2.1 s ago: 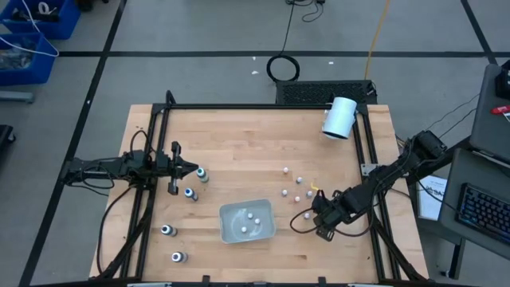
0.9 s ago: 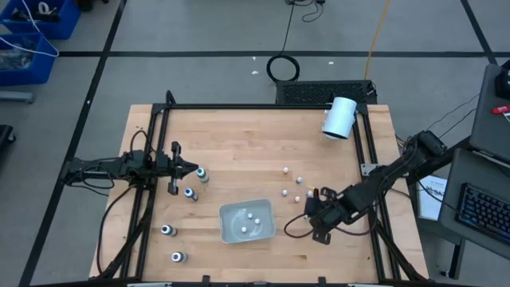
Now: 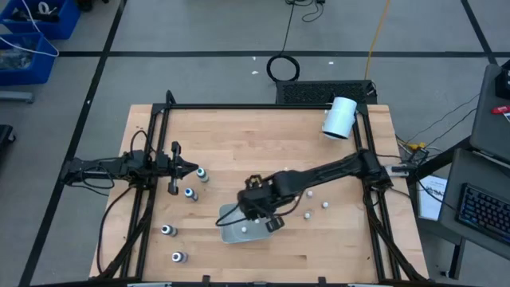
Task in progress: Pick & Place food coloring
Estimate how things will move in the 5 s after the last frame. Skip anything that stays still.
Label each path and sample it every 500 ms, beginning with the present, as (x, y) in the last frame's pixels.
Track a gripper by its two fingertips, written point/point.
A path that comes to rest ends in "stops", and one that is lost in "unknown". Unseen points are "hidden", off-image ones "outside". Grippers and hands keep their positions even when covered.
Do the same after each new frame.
robot's right gripper: (257, 209)/(256, 207) (259, 213)/(258, 211) (259, 216)/(257, 214) (260, 217)/(257, 212) (260, 218)/(257, 213) (259, 220)/(256, 214) (269, 209)/(267, 203) (312, 196)/(314, 190) (325, 200)/(327, 194) (325, 205)/(327, 199) (323, 206)/(325, 201)

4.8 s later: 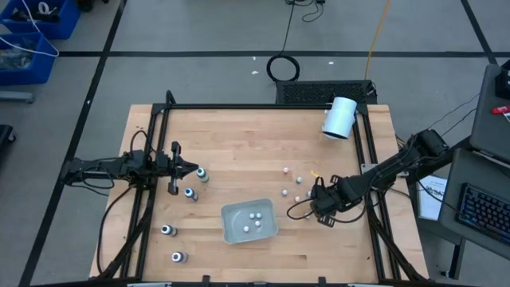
robot's right gripper: (324, 205)/(326, 200) (323, 206)/(324, 201) (324, 205)/(324, 203) (311, 207)/(312, 205) (280, 205)/(279, 203) (264, 216)/(263, 214) (264, 221)/(263, 219) stops

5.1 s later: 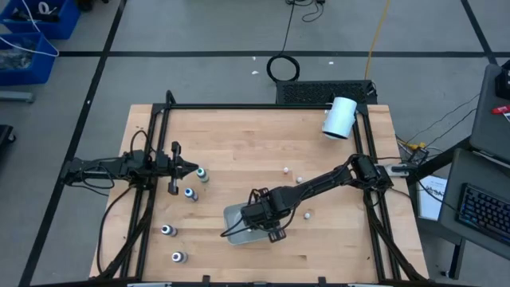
robot's right gripper: (265, 221)/(263, 217) (266, 220)/(265, 217) (269, 220)/(267, 217) (268, 221)/(267, 217) (268, 223)/(265, 215) (283, 215)/(282, 206) (305, 218)/(306, 209) stops

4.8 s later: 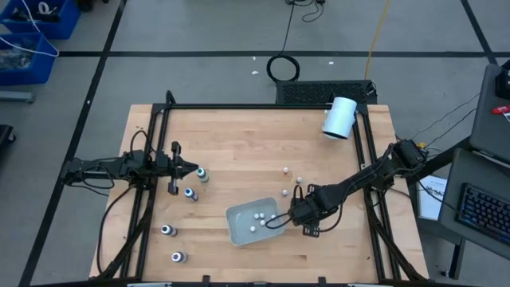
robot's right gripper: (307, 218)/(308, 209) (306, 221)/(307, 213) (304, 218)/(304, 216) (294, 211)/(294, 208) (281, 197)/(280, 194) (266, 201)/(265, 198) (264, 209)/(263, 207) (263, 209)/(263, 207) (267, 211)/(266, 209) stops

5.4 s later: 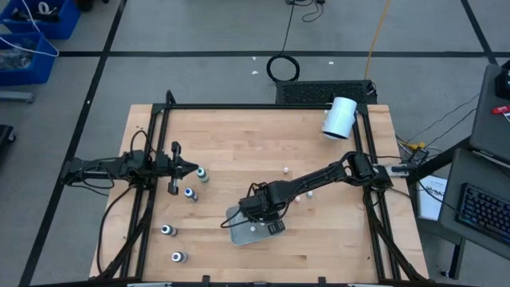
robot's right gripper: (266, 215)/(263, 209) (265, 216)/(262, 207) (274, 207)/(271, 198) (305, 192)/(306, 183) (308, 194)/(309, 186) (308, 197)/(309, 189) (307, 197)/(308, 189) (307, 197)/(308, 190) (308, 195)/(308, 193) (299, 196)/(299, 195) (282, 203)/(282, 201)

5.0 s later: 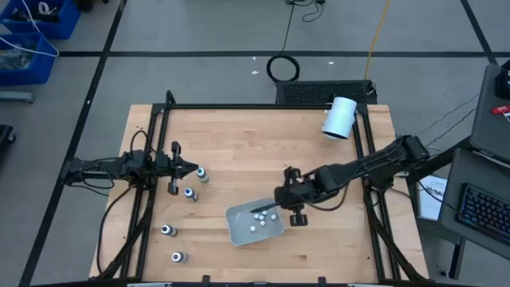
robot's right gripper: (282, 203)/(282, 201) (272, 220)/(272, 218) (269, 224)/(269, 222) (270, 225)/(269, 223) (268, 224)/(267, 222) (268, 223)/(267, 222) (268, 228)/(266, 221) (271, 225)/(269, 218) (295, 202)/(293, 194) stops

